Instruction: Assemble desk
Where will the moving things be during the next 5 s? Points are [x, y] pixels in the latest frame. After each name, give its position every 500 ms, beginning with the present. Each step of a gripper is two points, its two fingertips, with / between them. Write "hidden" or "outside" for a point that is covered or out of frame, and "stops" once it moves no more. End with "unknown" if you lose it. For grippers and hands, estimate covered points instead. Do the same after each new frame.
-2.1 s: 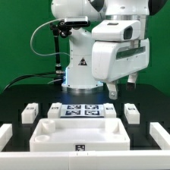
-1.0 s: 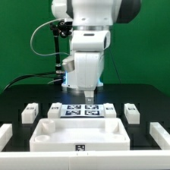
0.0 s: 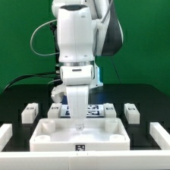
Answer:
white desk top: [80, 135] [80, 135] [80, 135] [80, 135] [102, 141] [115, 141] stops
gripper: [80, 130]/[79, 121] [80, 129]/[80, 124] [80, 127]/[80, 126] [81, 127]/[81, 127] [100, 132]/[100, 131] [109, 132]/[109, 132] [110, 137]/[107, 128] [111, 138]/[107, 127] [110, 122]/[113, 113] [109, 113]/[122, 105] [122, 113]/[142, 108]

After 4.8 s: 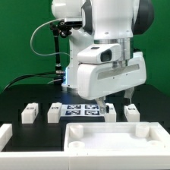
white desk leg: [132, 113] [132, 113] [132, 113] [132, 113] [132, 113] [132, 113] [132, 113] [133, 113] [134, 113] [132, 100] [133, 92]
gripper: [107, 113]/[125, 106] [140, 110]/[163, 106] [128, 109]/[151, 106] [126, 108]/[150, 106] [128, 113]/[151, 111] [128, 113]/[151, 112] [124, 114]/[146, 113] [127, 114]/[142, 113] [130, 114]/[139, 113] [130, 98]/[140, 97] [131, 91]/[142, 90]

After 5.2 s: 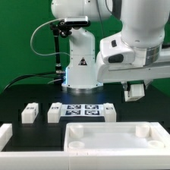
white desk leg: [134, 93] [141, 89] [147, 85] [153, 80] [152, 92] [154, 104] [155, 113] [156, 114] [157, 115] [156, 120] [156, 120]
gripper: [130, 89]/[141, 88] [129, 67]/[141, 65] [129, 67]/[142, 66] [144, 64]/[158, 63] [143, 77]/[157, 76] [145, 92]/[159, 90] [147, 97]/[161, 96] [148, 97]/[162, 95] [148, 98]/[162, 97] [147, 105]/[161, 103] [147, 105]/[161, 103]

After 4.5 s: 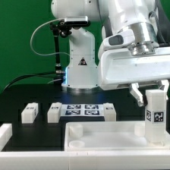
gripper: [147, 105]/[161, 103] [147, 105]/[161, 103] [139, 106]/[168, 103] [140, 107]/[168, 103] [149, 101]/outside [141, 108]/outside [149, 106]/[163, 104] [146, 106]/[161, 105] [150, 105]/[159, 107] [145, 106]/outside [141, 108]/outside

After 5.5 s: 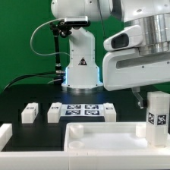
gripper: [144, 108]/outside [150, 106]/[165, 105] [158, 105]/[164, 108] [150, 105]/[168, 108] [144, 106]/outside [148, 108]/outside [149, 107]/[165, 107] [155, 106]/[163, 109] [148, 106]/[168, 109] [147, 108]/outside [140, 112]/outside

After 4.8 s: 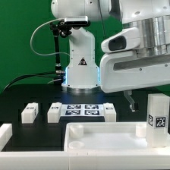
gripper: [140, 110]/outside [146, 110]/[167, 107] [149, 109]/[165, 109] [154, 107]/[163, 110] [158, 107]/[162, 111] [159, 107]/[162, 112] [155, 89]/[165, 95] [154, 85]/[164, 89] [147, 82]/[161, 84] [141, 85]/[163, 87] [126, 98]/[153, 97]

